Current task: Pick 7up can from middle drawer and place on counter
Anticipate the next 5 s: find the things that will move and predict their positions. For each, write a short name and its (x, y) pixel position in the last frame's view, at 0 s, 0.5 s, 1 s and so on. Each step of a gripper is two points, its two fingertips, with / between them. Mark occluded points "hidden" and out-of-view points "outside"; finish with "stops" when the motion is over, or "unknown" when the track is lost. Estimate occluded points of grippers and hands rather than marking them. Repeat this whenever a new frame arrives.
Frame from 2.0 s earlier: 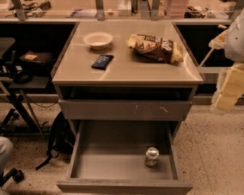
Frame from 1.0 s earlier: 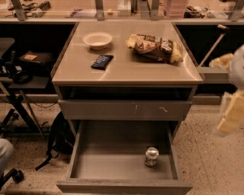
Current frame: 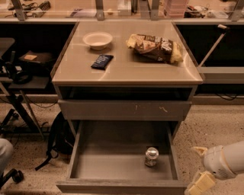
yellow-fingered robot gripper: (187, 193)/(192, 149) (183, 191)/(190, 149) (180, 184)/(190, 145) (169, 171)/(186, 139) (166, 174)/(183, 142) (154, 176)/(171, 148) (148, 176)/(165, 150) (144, 173)/(167, 148) (140, 171)/(167, 145) (136, 169)/(163, 142) (132, 169)/(159, 141)

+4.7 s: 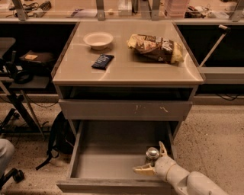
silver 7up can: (152, 157) (152, 157) (150, 156) (148, 154) (146, 154) (143, 153) (146, 150) (153, 143) (160, 131) (162, 132) (164, 133)
yellow-fingered robot gripper: (133, 169)/(160, 142) (132, 168)/(159, 141) (131, 166)/(158, 140) (130, 164)/(157, 139) (131, 160)/(153, 140) (133, 155)/(148, 142) (138, 150)/(150, 140) (145, 141)/(155, 133) (154, 128)/(161, 121) (155, 128)/(163, 122) (157, 128)/(166, 122)

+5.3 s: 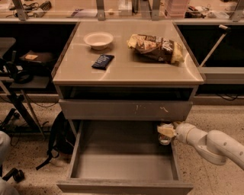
silver 7up can: (165, 133) (171, 137) (189, 151) (200, 148) (196, 108) (191, 68) (179, 51) (173, 52) (152, 54) (144, 56) (142, 56)
yellow-fingered robot gripper: (158, 129)/(167, 122) (163, 133)/(172, 126) (180, 147)/(189, 138) (190, 145)/(201, 133) (184, 104)/(197, 92) (177, 64)/(193, 50) (164, 48)/(181, 33) (160, 48)/(175, 35) (141, 49)/(154, 39) (131, 50)/(145, 41) (128, 51)/(143, 42)

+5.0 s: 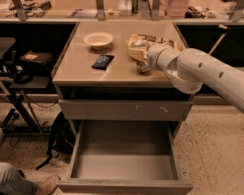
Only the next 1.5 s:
silver 7up can: (142, 56) (144, 56) (146, 55) (138, 69)
yellow-fingered robot gripper: (128, 51)/(143, 42) (130, 50)/(144, 42) (132, 50)/(147, 42) (123, 56)/(161, 39)

